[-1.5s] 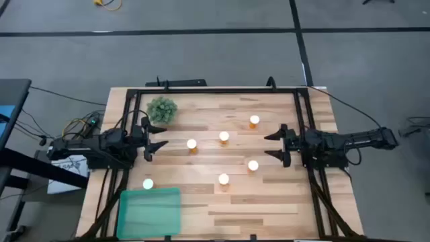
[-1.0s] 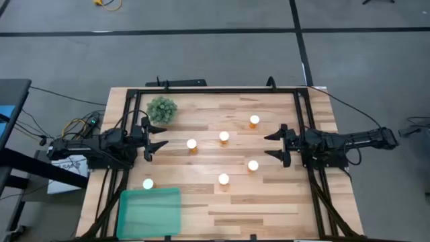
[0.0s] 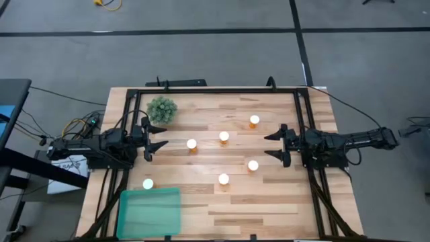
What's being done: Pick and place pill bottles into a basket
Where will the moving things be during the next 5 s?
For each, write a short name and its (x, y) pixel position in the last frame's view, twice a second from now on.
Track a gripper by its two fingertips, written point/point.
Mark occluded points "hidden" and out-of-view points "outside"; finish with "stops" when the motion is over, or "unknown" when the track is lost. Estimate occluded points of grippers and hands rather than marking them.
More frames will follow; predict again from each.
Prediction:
robot's right gripper: (264, 151)/(264, 138) (264, 151)/(264, 138) (265, 144)/(264, 135) (264, 137)/(266, 127) (258, 133)/(265, 124) (248, 124)/(257, 116) (245, 124)/(258, 114) (247, 121)/(260, 113) (247, 122)/(259, 114) (244, 126)/(255, 117) (246, 124)/(254, 118)

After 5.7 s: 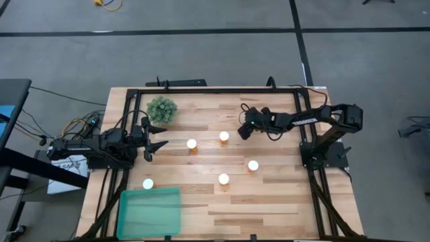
orange pill bottle with white cap: hidden (228, 121) (209, 142) (192, 169) (178, 191) (174, 196) (173, 191) (174, 194) stops
robot's right gripper: (243, 123)/(248, 119) (219, 125)/(223, 119) (203, 148)/(205, 140) (180, 179)/(180, 170) (173, 202)/(172, 193) (171, 203)/(169, 194) (170, 196)/(169, 187) (172, 201)/(170, 192) (172, 201)/(170, 191) (171, 199)/(169, 187) (172, 198)/(168, 186)

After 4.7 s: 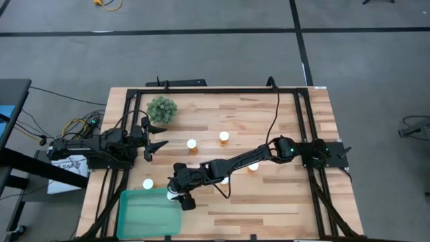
robot's right gripper: (171, 199)/(169, 187) (183, 196)/(179, 185) (198, 193)/(193, 181) (215, 180)/(210, 166) (230, 171)/(225, 156) (241, 168)/(236, 152) (250, 161)/(248, 147) (255, 163)/(255, 151) (257, 171)/(259, 160) (253, 172)/(255, 161) (249, 172)/(251, 162)

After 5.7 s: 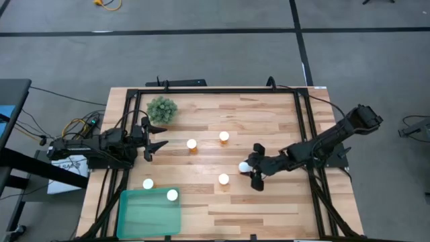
orange pill bottle with white cap: (244, 168) (217, 183) (190, 197) (182, 202) (178, 204) (175, 206) stops
robot's right gripper: (240, 173)/(241, 165) (221, 179)/(220, 169) (190, 205)/(186, 194) (172, 215)/(169, 206) (173, 213)/(171, 204) (175, 213)/(172, 203) (175, 213)/(171, 202) (177, 208)/(172, 197) (208, 195)/(204, 183) (220, 183)/(218, 171) (223, 184)/(222, 173)

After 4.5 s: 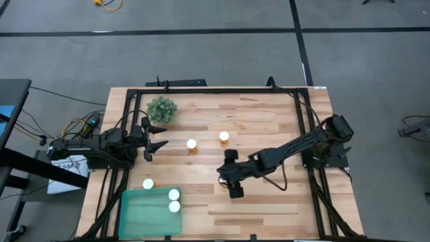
robot's right gripper: (220, 183)/(218, 171) (223, 184)/(222, 173) (221, 189)/(220, 177) (208, 186)/(206, 174) (207, 181)/(205, 169) (209, 179)/(207, 168) (207, 176)/(206, 167) (207, 174)/(206, 170) (211, 182)/(208, 166) (225, 182)/(222, 164) (228, 188)/(225, 171)

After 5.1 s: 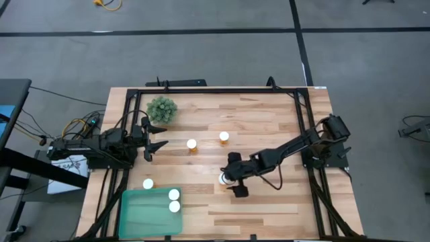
orange pill bottle with white cap: (224, 181) (224, 181) (218, 179) (202, 184) (187, 198) (182, 209) (176, 220) (175, 221) (174, 218) (173, 219) (171, 222)
robot's right gripper: (227, 188)/(224, 171) (223, 186)/(221, 172) (219, 185)/(217, 175) (201, 187)/(198, 176) (185, 207)/(181, 196) (174, 224)/(169, 213) (175, 230)/(171, 220) (174, 228)/(171, 217) (173, 220)/(170, 210) (173, 224)/(170, 214) (175, 226)/(170, 213)

